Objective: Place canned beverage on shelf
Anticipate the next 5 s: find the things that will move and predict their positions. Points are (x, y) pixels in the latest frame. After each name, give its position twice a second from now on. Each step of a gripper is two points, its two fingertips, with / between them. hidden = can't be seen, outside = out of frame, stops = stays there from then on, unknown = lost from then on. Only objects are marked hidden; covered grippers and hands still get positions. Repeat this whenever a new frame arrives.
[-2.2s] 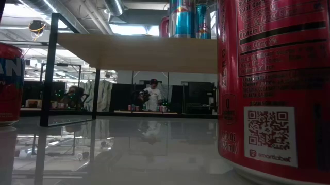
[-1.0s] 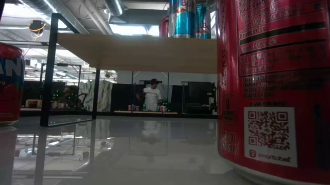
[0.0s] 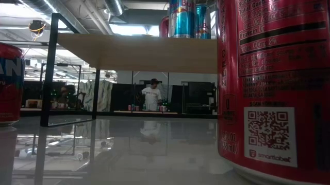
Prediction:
blue Red Bull can: (182, 10) (182, 10) (184, 10) (196, 11) (200, 11) (204, 11) stops
robot's left gripper: outside (147, 19)/(150, 11) (167, 31)/(169, 28) (182, 40)/(184, 38) (183, 37)/(186, 35) (183, 35)/(186, 32) (188, 32)/(191, 29) outside outside outside outside

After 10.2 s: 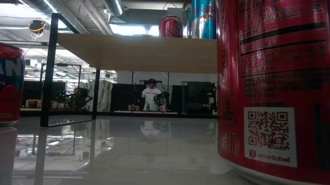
silver Diet Coke can: hidden hidden hidden hidden hidden hidden hidden (91, 0) (94, 2) (98, 6) (103, 10)
robot's left gripper: outside outside outside outside outside outside outside outside outside outside (94, 1)/outside

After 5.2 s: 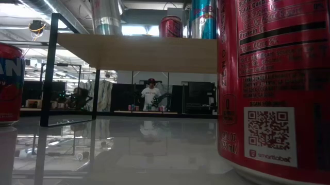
robot's left gripper: (94, 1)/outside (92, 2)/outside (92, 1)/outside (94, 1)/outside (95, 3)/outside (95, 3)/outside (96, 5)/outside (96, 5)/outside (96, 5)/outside (92, 7)/(125, 1) (98, 8)/outside

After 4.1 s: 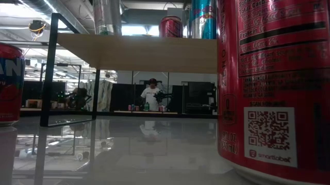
robot's left gripper: (95, 5)/(121, 0) (94, 8)/(128, 2) (98, 7)/outside (102, 2)/outside outside outside (72, 2)/outside (84, 18)/(81, 9) (95, 20)/(95, 14) (97, 20)/(98, 14) (99, 21)/(99, 16)

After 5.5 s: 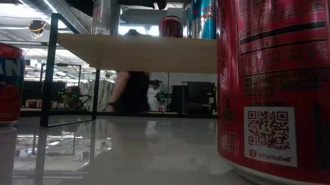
robot's left gripper: (99, 20)/(99, 13) (99, 14)/(97, 6) (98, 10)/(95, 1) stops

